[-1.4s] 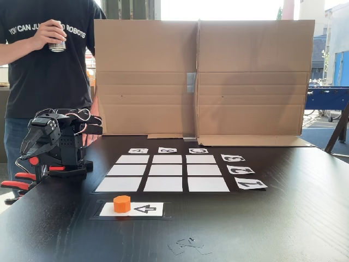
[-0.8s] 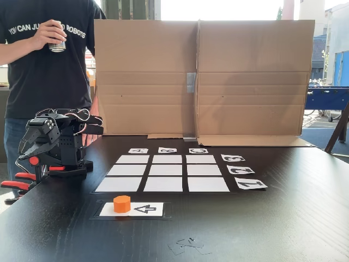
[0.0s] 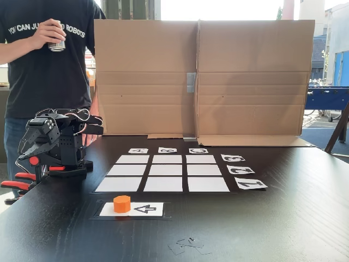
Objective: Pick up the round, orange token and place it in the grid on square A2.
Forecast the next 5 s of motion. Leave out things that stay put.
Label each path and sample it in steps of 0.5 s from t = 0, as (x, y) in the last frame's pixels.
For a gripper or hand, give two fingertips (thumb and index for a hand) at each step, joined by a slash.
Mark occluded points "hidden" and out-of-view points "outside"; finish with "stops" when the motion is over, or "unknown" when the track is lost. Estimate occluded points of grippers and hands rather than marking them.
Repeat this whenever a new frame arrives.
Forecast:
black robot gripper: (19, 159)/(20, 153) (27, 150)/(26, 146) (34, 141)/(32, 140) (42, 133)/(38, 133) (59, 151)/(64, 151) (76, 170)/(90, 168) (93, 188)/(116, 186) (98, 195)/(128, 192) (104, 200)/(138, 199) (109, 206)/(132, 207) (110, 209)/(125, 212)

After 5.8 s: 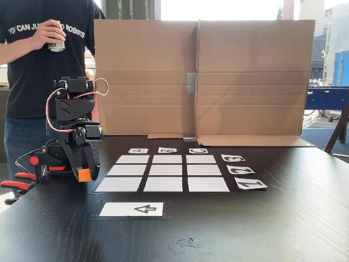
orange token: (85, 175) (98, 159) (109, 148) (116, 147) (122, 151) (123, 160) (125, 166) stops
black robot gripper: (79, 181)/(94, 180) (91, 165)/(107, 162) (101, 154)/(118, 148) (111, 152)/(123, 143) (118, 157)/(127, 149) (120, 166)/(128, 158) (122, 172)/(132, 164) (122, 172)/(139, 156) (127, 165)/(149, 135) (138, 146)/(160, 108) (93, 102)/(112, 45)

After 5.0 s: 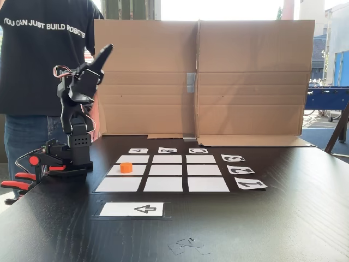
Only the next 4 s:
silver drink can: hidden hidden hidden hidden hidden hidden (54, 46) (61, 51) (59, 50)
black robot gripper: (93, 102)/(112, 45) (67, 122)/(80, 83) (40, 142)/(47, 121) (19, 158)/(21, 152) (20, 159)/(21, 153) stops
human hand on the left: outside outside outside outside outside outside (51, 31)/(59, 37) (61, 37)/(68, 44) (59, 36)/(66, 43)

